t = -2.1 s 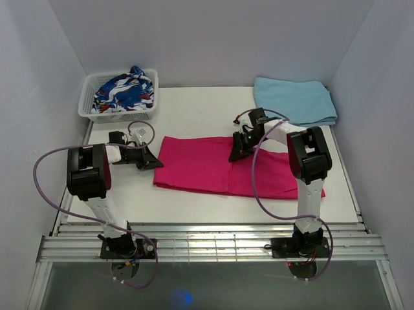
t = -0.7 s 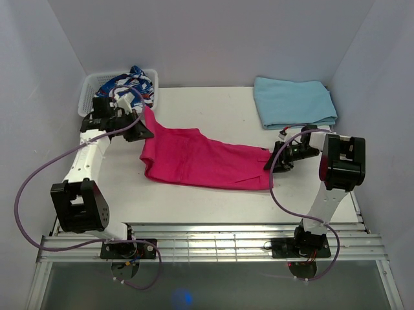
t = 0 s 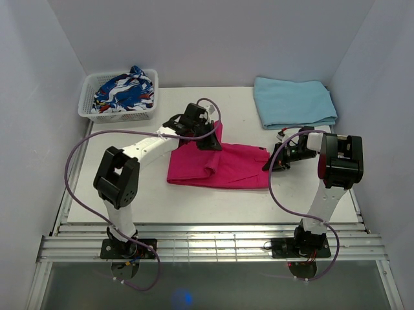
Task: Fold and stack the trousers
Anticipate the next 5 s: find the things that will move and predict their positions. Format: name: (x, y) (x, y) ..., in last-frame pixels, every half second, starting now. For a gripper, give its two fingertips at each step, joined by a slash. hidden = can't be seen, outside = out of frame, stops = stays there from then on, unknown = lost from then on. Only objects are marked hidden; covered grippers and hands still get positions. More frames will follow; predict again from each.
pink trousers: (217, 163) (221, 161) (223, 160) (223, 159) stops
robot's left gripper: (222, 149)/(222, 149) (245, 153)/(245, 153) (253, 158)/(253, 158) (259, 159)/(259, 159) (262, 161)/(262, 161) (263, 164)/(263, 164) (260, 165)/(267, 162) (237, 148)/(251, 144) (195, 165)/(199, 160) (188, 167)/(191, 163) (202, 122)/(204, 120)
robot's right gripper: (262, 170)/(262, 170) (260, 170)/(260, 170) (259, 171)/(259, 171) (257, 171)/(257, 171) (256, 170)/(256, 170) (256, 170)/(256, 170) (263, 169)/(267, 170) (273, 147)/(283, 149) (240, 172)/(245, 175) (244, 174)/(249, 175) (241, 147)/(247, 147)

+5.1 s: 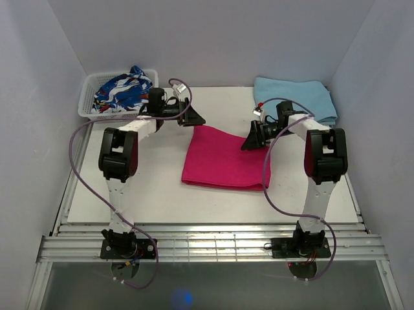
pink trousers: (226, 159) (226, 155) (227, 154) (227, 154) (228, 153) (226, 153) (224, 153) (223, 154) (221, 155) (216, 153) (209, 149)
robot's left gripper: (202, 124)/(205, 122) (198, 121)/(205, 122) (225, 149)/(227, 169) (236, 169)/(234, 185) (241, 174)/(241, 174) (237, 171)/(237, 171) (238, 170)/(238, 170) (239, 173)/(239, 173) (228, 165)/(233, 172) (172, 153)/(182, 149) (183, 169)/(190, 160)
robot's right gripper: (241, 149)/(247, 149) (242, 140)/(248, 141) (278, 137)/(291, 140) (288, 151)/(302, 158) (279, 160)/(289, 171) (266, 162)/(273, 173) (251, 161)/(256, 173) (244, 159)/(248, 171) (244, 161)/(246, 164) (235, 150)/(239, 152) (224, 148)/(230, 149)

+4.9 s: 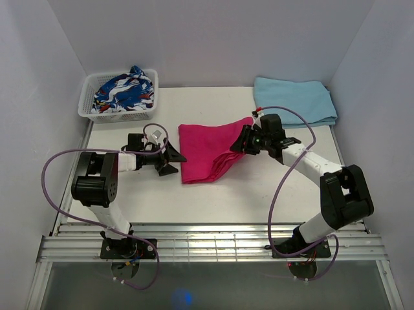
pink trousers: (210, 150) (204, 143) (226, 127) (259, 103) (267, 95) (271, 88) (282, 85) (286, 92) (293, 96) (300, 98) (300, 98)
robot's left gripper: (179, 170)/(186, 160) (188, 163)/(188, 163) (214, 136)/(214, 136) (239, 116)/(240, 117) (225, 132)/(232, 135) (222, 138)/(228, 140) (221, 140)/(226, 143) (218, 140)/(224, 142) (215, 142)/(222, 143) (203, 138)/(210, 140) (159, 123)/(172, 122)
robot's right gripper: (230, 148)/(236, 149) (217, 143)/(223, 143) (251, 121)/(258, 120) (286, 95)/(293, 94) (293, 85)/(300, 83) (285, 56)/(293, 54) (303, 72)/(310, 71) (315, 80)/(322, 81) (321, 85)/(342, 86) (322, 83)/(338, 79) (264, 114)/(279, 106)

